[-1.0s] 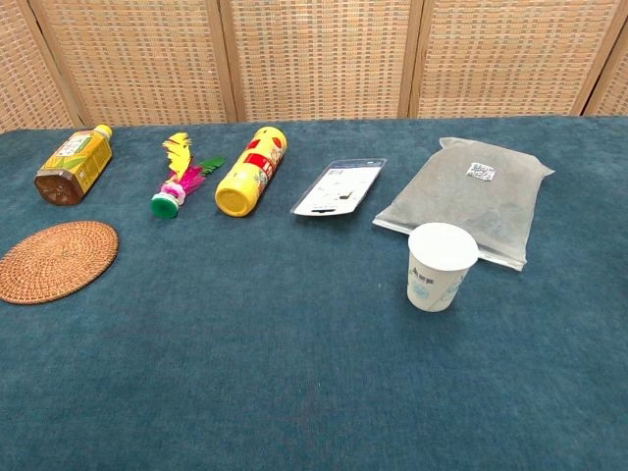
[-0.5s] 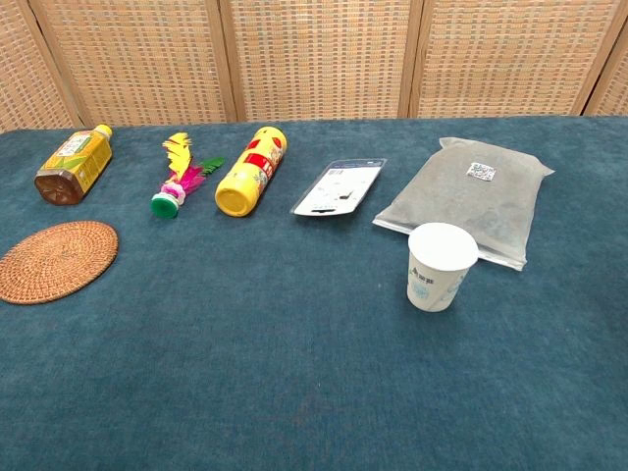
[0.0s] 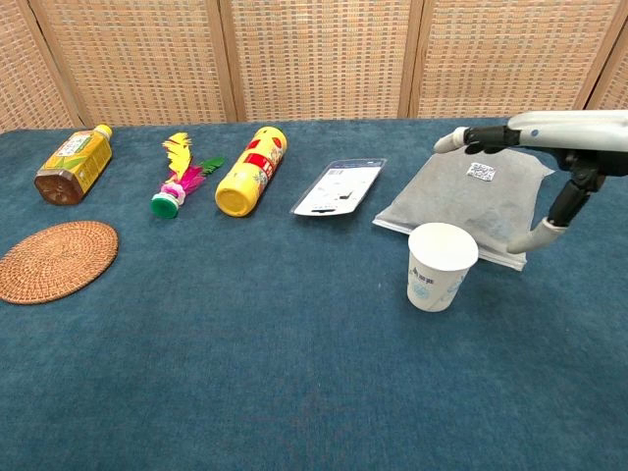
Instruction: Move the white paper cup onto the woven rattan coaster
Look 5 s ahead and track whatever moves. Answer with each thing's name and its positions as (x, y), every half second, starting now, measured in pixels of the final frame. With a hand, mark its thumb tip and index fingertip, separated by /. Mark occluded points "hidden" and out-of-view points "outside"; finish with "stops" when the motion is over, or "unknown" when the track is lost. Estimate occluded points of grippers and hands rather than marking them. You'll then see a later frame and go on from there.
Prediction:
white paper cup: (440, 265) (440, 265) (413, 262) (311, 220) (230, 260) (223, 264) (223, 264) (223, 264) (223, 264) (223, 264) (209, 252)
left robot hand: outside outside outside outside outside outside outside (71, 239)/(148, 124) (162, 277)/(248, 181) (205, 290)/(269, 230) (199, 275)/(238, 232)
right robot hand: (510, 248)/(437, 149) (460, 291)/(394, 212) (402, 274)/(370, 230) (295, 226)/(272, 192) (212, 266)/(190, 227) (211, 254)/(160, 163) (430, 161)/(339, 62) outside outside outside outside

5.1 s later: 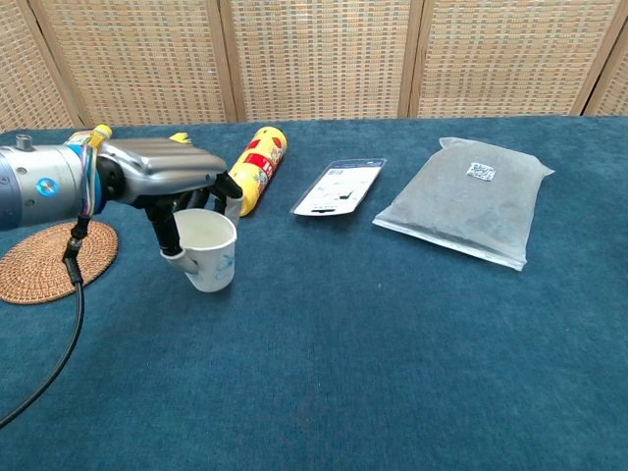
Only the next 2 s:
white paper cup: (204, 248) (58, 192) (15, 230) (37, 223) (37, 225)
left robot hand: (195, 270)/(232, 227) (53, 210)/(78, 167) (6, 242)/(29, 203) (27, 240)/(63, 202) outside

